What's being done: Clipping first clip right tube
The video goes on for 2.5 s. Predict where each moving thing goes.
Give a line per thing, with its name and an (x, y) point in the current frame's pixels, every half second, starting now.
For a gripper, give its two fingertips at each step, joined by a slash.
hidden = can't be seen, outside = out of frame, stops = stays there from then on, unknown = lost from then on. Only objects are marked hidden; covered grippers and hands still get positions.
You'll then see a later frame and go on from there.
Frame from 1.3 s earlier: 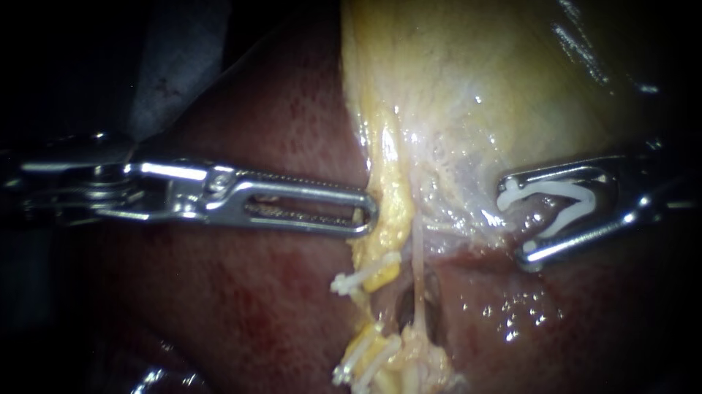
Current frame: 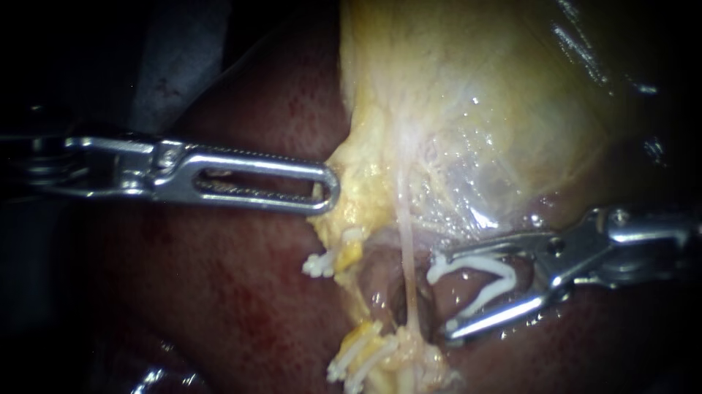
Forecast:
white surgical clip: (477, 287) (460, 290) (444, 294) (427, 298) (424, 303) (422, 308)
right gripper: (433, 257)/(448, 334) (419, 264)/(430, 337) (405, 270)/(413, 340) (391, 277)/(396, 344) (386, 293)/(389, 336) (381, 310)/(381, 329)

